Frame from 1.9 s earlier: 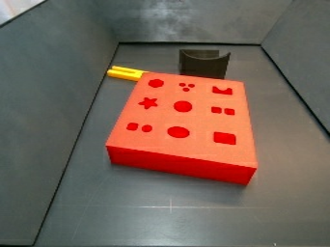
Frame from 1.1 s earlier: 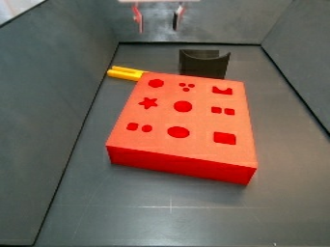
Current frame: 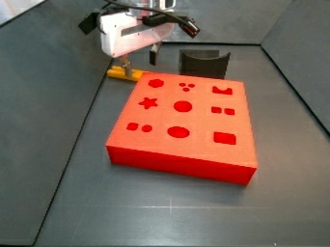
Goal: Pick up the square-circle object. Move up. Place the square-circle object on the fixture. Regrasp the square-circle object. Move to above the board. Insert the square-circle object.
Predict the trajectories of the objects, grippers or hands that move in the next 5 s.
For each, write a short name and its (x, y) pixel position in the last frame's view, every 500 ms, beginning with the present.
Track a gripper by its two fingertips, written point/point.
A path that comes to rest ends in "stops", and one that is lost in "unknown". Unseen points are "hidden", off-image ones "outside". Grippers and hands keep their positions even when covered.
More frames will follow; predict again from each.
yellow square-circle peg: (133, 75) (133, 75) (134, 75) (136, 75) (137, 67) (137, 57) (136, 40) (134, 14) (141, 4) (160, 3) (178, 2)
gripper: (153, 66)/(132, 76) (150, 72)/(130, 84) (144, 75)/(136, 80) (144, 75)/(135, 81) (146, 74)/(136, 80) (144, 59)/(134, 64) (144, 40)/(133, 44) (142, 15)/(131, 19) (152, 5)/(138, 8) (171, 2)/(156, 4) (189, 2)/(173, 4)

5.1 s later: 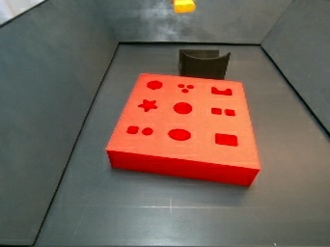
yellow square-circle peg: (182, 2) (195, 2) (207, 2) (208, 6) (207, 21) (206, 46) (204, 55) (203, 59) stops
gripper: (192, 2)/(175, 4) (205, 6)/(189, 8) (217, 6)/(201, 8) (219, 6)/(203, 7) (215, 27)/(200, 27) (213, 53)/(199, 52) (214, 56)/(200, 56) (225, 44)/(193, 43) (231, 19)/(196, 18) (215, 17)/(180, 15) (195, 17)/(160, 15)

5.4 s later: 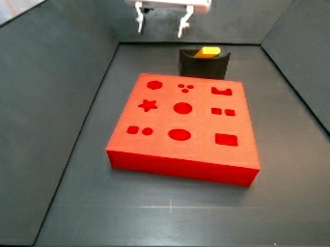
yellow square-circle peg: (203, 59) (203, 59) (203, 59) (203, 59) (203, 59) (203, 59) (203, 59) (203, 59) (203, 59) (206, 48) (216, 26)
gripper: (179, 41)/(145, 37) (175, 57)/(146, 47) (172, 59)/(151, 43) (168, 61)/(157, 39) (165, 62)/(163, 35) (169, 61)/(170, 34) (183, 61)/(183, 35) (195, 62)/(195, 35) (205, 62)/(203, 35) (212, 62)/(210, 35) (219, 28)/(218, 16)

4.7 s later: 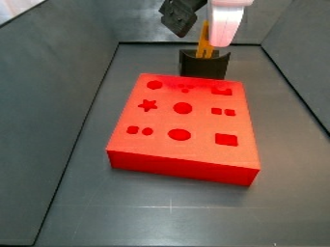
yellow square-circle peg: (207, 43) (222, 15) (232, 1) (234, 2) hidden (152, 3) (148, 3) (152, 4) (157, 5) (158, 7) (157, 15)
gripper: (211, 43)/(210, 32) (227, 17)/(225, 4) outside outside outside outside outside outside outside outside outside

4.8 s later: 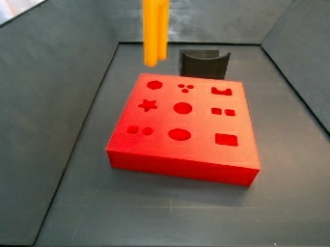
yellow square-circle peg: (156, 11) (158, 20) (157, 36) (144, 51) (130, 66) (129, 80) (129, 87) (130, 88) (135, 94) (136, 105) (132, 118)
red board with shaped holes: (183, 123) (183, 123) (183, 123) (183, 123) (183, 123) (183, 123) (183, 123) (183, 123) (183, 123) (182, 126) (181, 131)
gripper: outside outside (163, 11)/(156, 4) (144, 29)/(147, 19) (129, 52)/(137, 40) (127, 68)/(135, 55) (126, 78)/(135, 65) (128, 78)/(137, 64) (134, 79)/(143, 65) (130, 98)/(138, 84) (126, 110)/(135, 96)

